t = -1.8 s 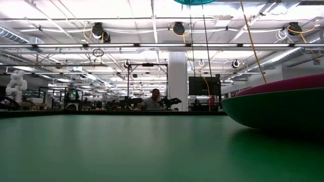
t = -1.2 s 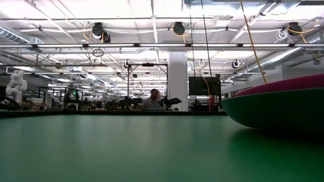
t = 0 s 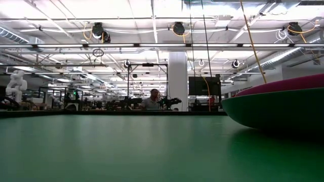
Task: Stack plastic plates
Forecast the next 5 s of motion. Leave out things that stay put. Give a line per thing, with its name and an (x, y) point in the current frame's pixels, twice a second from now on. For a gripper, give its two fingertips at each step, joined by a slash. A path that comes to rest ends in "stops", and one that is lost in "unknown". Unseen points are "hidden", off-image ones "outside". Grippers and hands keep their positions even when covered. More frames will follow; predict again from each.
translucent teal plastic plate: hidden (195, 1) hidden (214, 1) (255, 21) (300, 60) hidden hidden hidden hidden hidden
robot's right gripper: outside outside outside outside (301, 10)/(301, 10) outside outside outside outside outside (252, 26)/(252, 26)

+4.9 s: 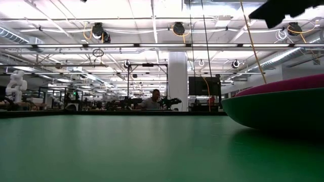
robot's left gripper: outside (106, 23)/(105, 23) (96, 51)/(96, 51) (91, 48)/(90, 48) (83, 46)/(83, 46) (81, 43)/(81, 43) (79, 41)/(79, 41) (75, 41)/(75, 40) stops
robot's right gripper: (251, 18)/(251, 18) (255, 57)/(255, 57) (258, 78)/(258, 78) (259, 73)/(259, 73) (257, 61)/(257, 61) (259, 63)/(259, 63) (257, 59)/(257, 59) stops

